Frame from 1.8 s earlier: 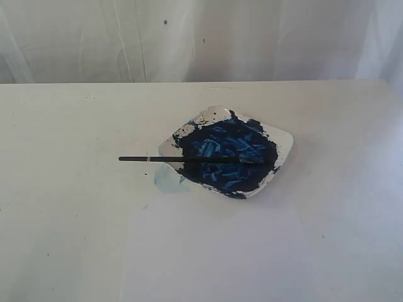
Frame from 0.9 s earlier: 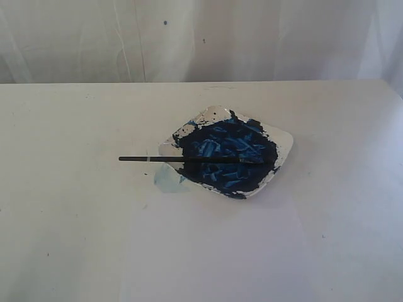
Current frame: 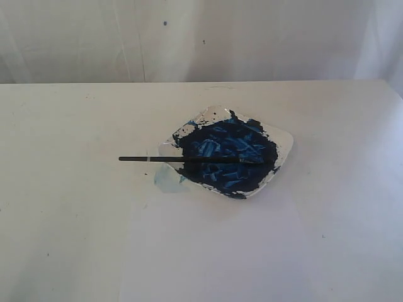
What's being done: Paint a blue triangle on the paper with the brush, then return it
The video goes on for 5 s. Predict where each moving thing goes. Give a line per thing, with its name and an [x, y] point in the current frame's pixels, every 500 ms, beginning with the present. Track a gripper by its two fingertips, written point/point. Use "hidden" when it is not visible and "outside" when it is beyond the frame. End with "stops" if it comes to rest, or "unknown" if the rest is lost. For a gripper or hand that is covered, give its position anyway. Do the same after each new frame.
robot's left gripper: outside outside outside outside outside outside outside outside/[0, 111] [67, 207]/[69, 207] [149, 245]/[151, 245] [164, 219]/[166, 221]

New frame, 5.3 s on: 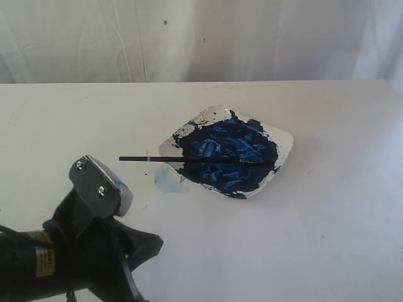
robot's left gripper: [159, 244]/[161, 246] [148, 277]/[150, 279] [141, 298]/[143, 300] [139, 300]/outside [152, 283]/[153, 286] [141, 299]/[143, 301] stops
robot's right gripper: outside outside outside outside outside outside outside [388, 89]/[388, 89] [271, 104]/[271, 104] [204, 132]/[227, 110] [191, 158]/[212, 129]

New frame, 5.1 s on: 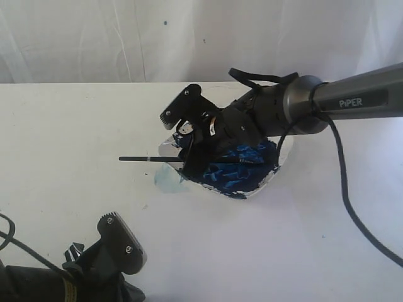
robot's right gripper: [188, 159]/[209, 132] [169, 165]/[186, 137] [151, 166]/[164, 135] [154, 173]/[166, 143] [144, 168]/[154, 139] [148, 173]/[157, 147] [147, 169]/[154, 148] [147, 163]/[151, 151] [148, 162]/[151, 152] [145, 166]/[150, 149] [143, 170]/[148, 153]

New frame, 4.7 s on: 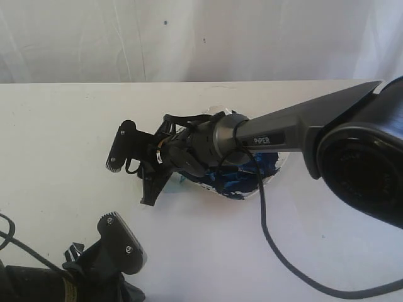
black-handled paintbrush: [192, 164] [192, 164] [192, 163] [190, 163] [191, 138] [194, 111] [199, 90] [234, 102] [266, 118] [225, 154] [201, 166]
robot's right gripper: [143, 170]/[148, 153] [142, 167]/[147, 151] [145, 163]/[149, 152] [143, 160]/[145, 155] [128, 114]/[131, 109] [141, 52]/[146, 49] [174, 14]/[180, 13] outside [278, 35]/[283, 37] [224, 74]/[229, 75] [201, 90]/[206, 91]

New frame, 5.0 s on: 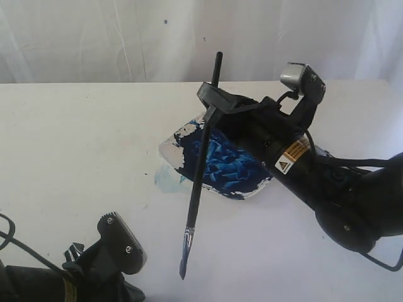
black-handled paintbrush: [201, 165] [203, 167] [207, 161] [204, 155] [204, 156] [201, 177] [204, 174] [210, 169] [229, 159] [247, 151] [267, 144]
robot's right gripper: [201, 88]/[206, 90] [205, 91]/[210, 93] [211, 88]/[216, 90] [208, 80]/[213, 82] [208, 82]/[213, 84] [205, 109]/[209, 110] [204, 108]/[209, 109] [212, 103]/[217, 105] [236, 95]/[240, 97] [257, 89]/[261, 91] [279, 85]/[283, 87]

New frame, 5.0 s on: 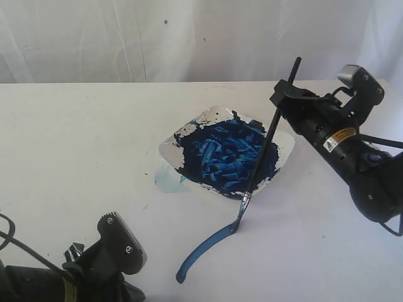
black-handled paintbrush: [267, 144] [268, 131] [266, 133] [247, 150] [217, 166] [203, 173] [190, 181] [202, 184] [232, 184] [269, 183] [283, 179]
robot's right gripper: [279, 85]/[283, 87] [279, 77]/[283, 79] [268, 49]/[271, 52] [245, 77]/[248, 78] [191, 86]/[195, 87] [172, 100]/[176, 101] [172, 110]/[176, 111] [183, 121]/[186, 121] [217, 115]/[221, 116] [271, 111]/[275, 112] [284, 108]/[288, 109]

